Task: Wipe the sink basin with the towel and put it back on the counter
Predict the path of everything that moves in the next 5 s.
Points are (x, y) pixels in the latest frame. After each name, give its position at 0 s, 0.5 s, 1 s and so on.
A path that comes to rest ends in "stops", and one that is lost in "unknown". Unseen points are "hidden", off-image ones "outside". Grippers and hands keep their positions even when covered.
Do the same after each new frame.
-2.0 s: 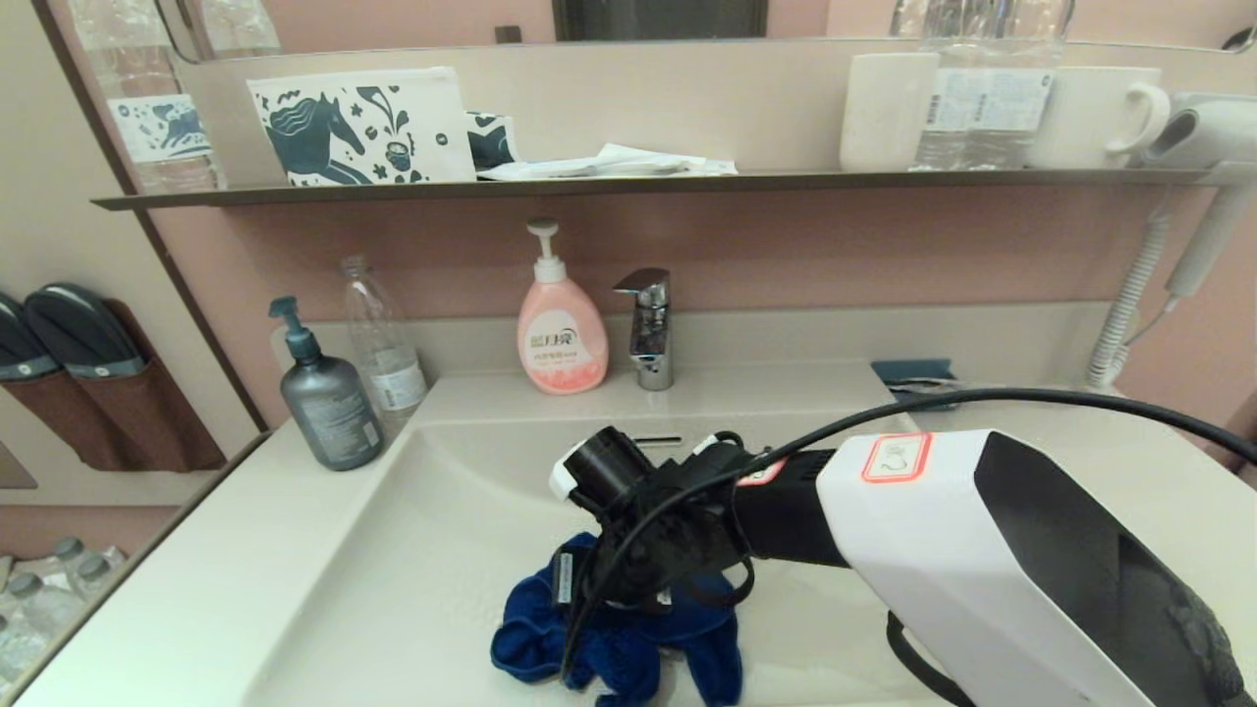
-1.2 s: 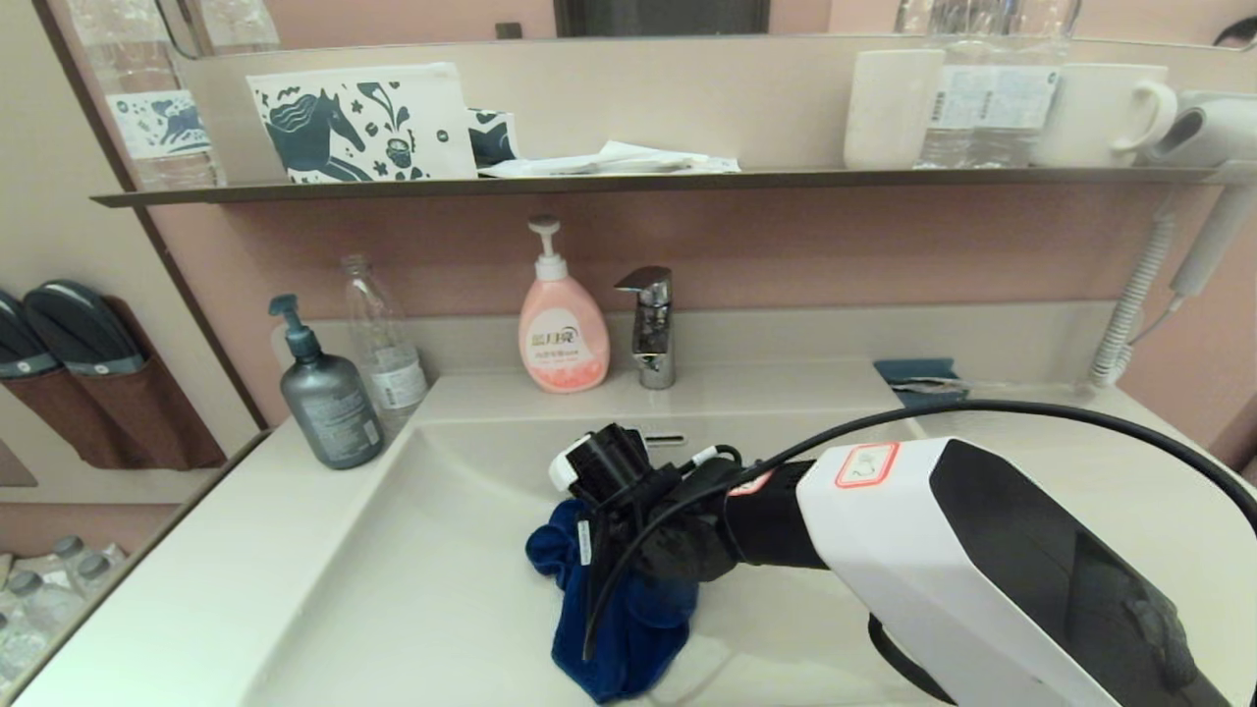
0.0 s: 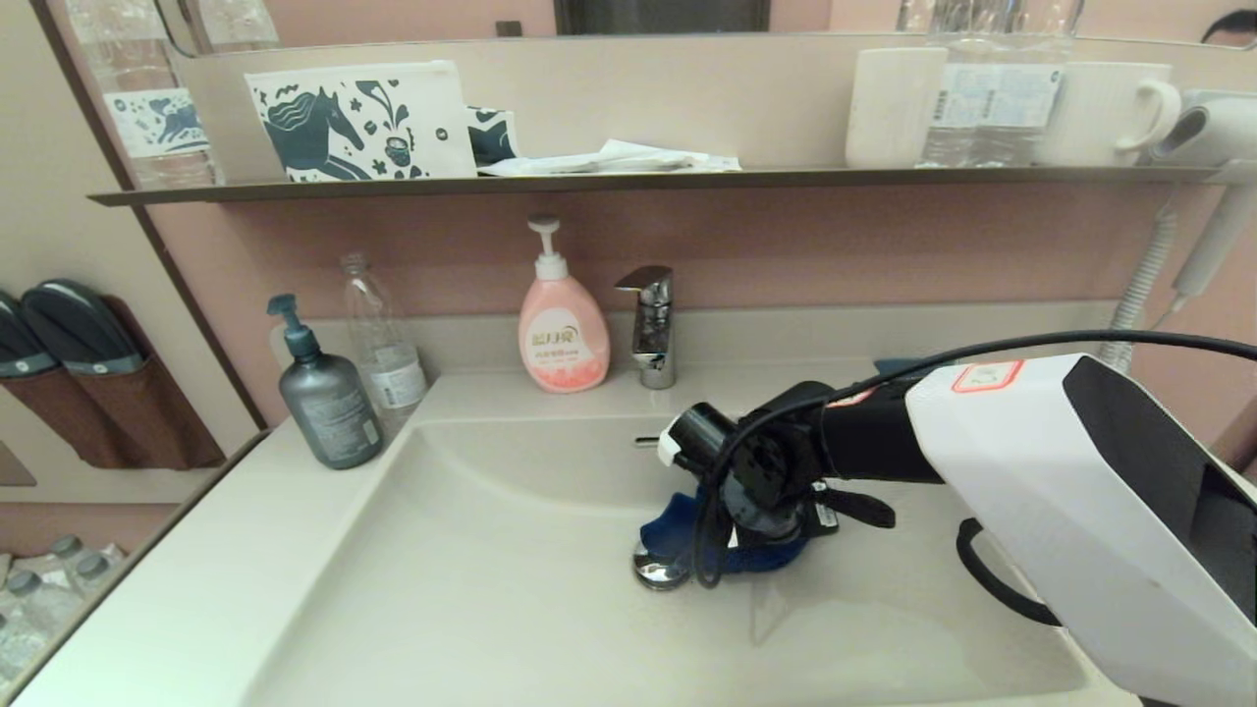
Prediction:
blue towel: (723, 534) (699, 584) (669, 627) (607, 633) (544, 638) (574, 616) (624, 577) (688, 532) (769, 532) (833, 529) (806, 481)
robot's right gripper: (778, 522) (782, 582) (702, 621) (632, 626) (576, 625) (602, 586) (654, 526) (741, 494) (815, 508) (867, 460) (851, 361)

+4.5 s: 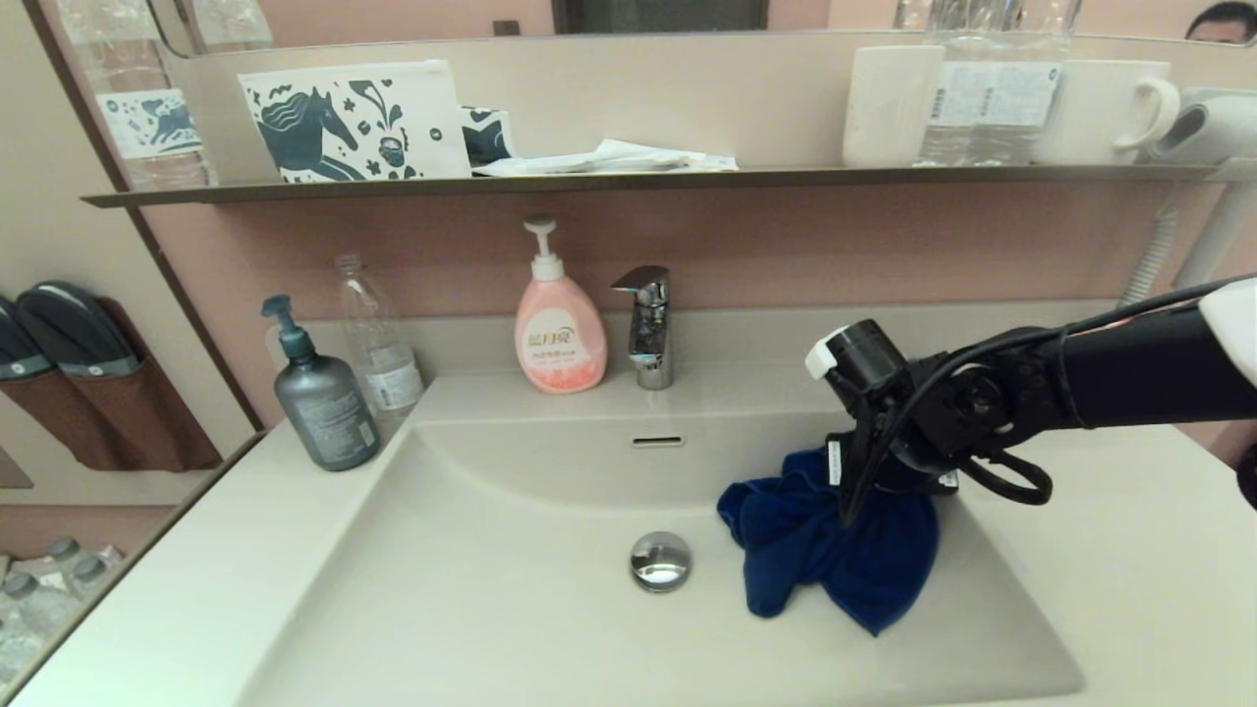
blue towel: (835, 532) (808, 484) (780, 436) (765, 411) (772, 411) (822, 403) (862, 399) (845, 404) (818, 403) (791, 403) (846, 395)
robot's right gripper: (865, 464) (856, 370) (775, 329) (738, 365) (750, 375) (815, 370) (880, 369) (820, 375) (723, 386) (760, 390) (836, 378)

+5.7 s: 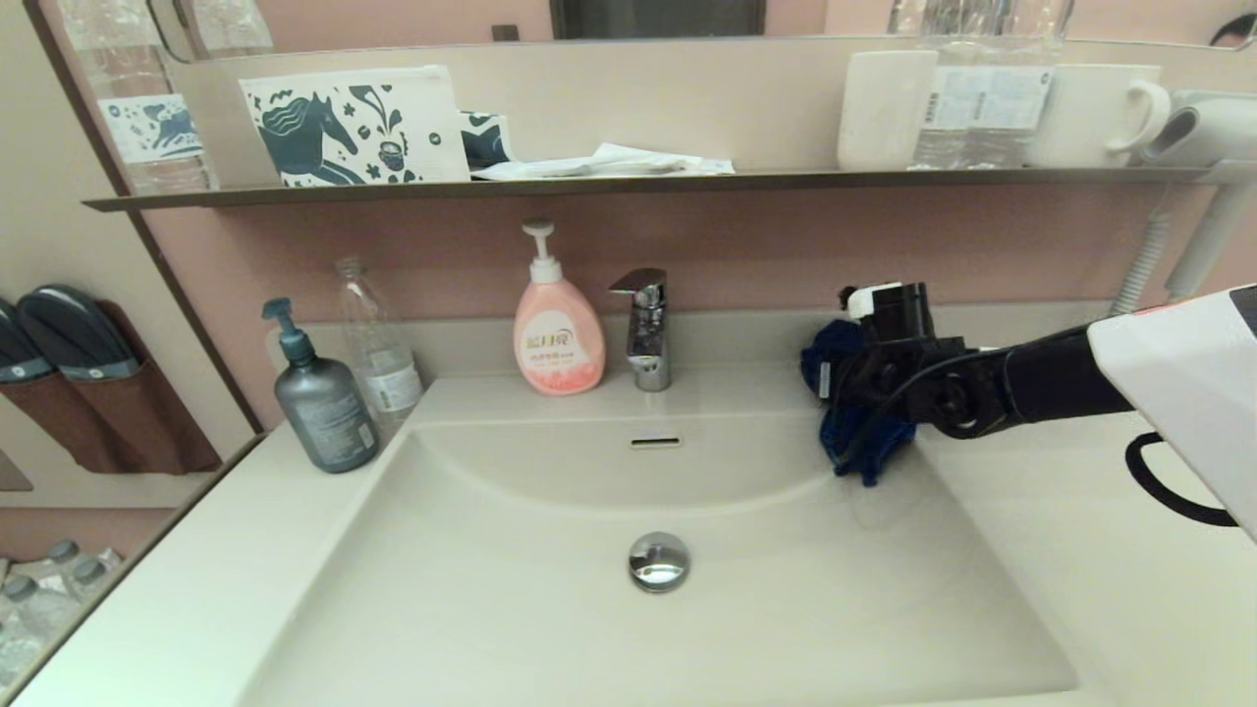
blue towel: (860, 399) (792, 410) (758, 419) (757, 419) (819, 410) (860, 411) (895, 404) (991, 395) (1110, 409) (1191, 444) (1187, 485)
robot's right gripper: (827, 381) (736, 384) (674, 404) (742, 384) (810, 380) (855, 372) (888, 343) (978, 310) (1146, 329) (1253, 353) (1244, 415)

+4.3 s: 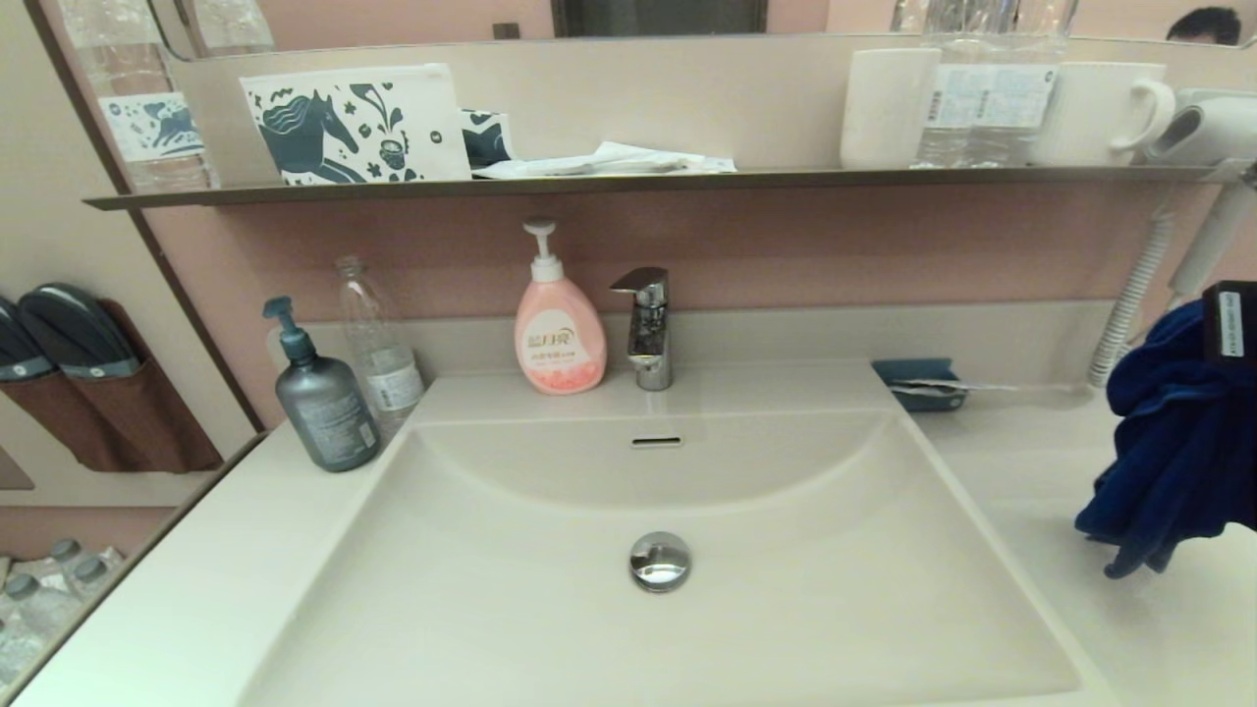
blue towel: (1192, 430) (1188, 471) (1184, 512) (1180, 549) (1179, 539) (1177, 528) stops
robot's right gripper: (1239, 343) (1249, 390) (1213, 453) (1179, 490) (1167, 503) (1171, 457) (1180, 436) (1212, 448) (1254, 427) outside outside

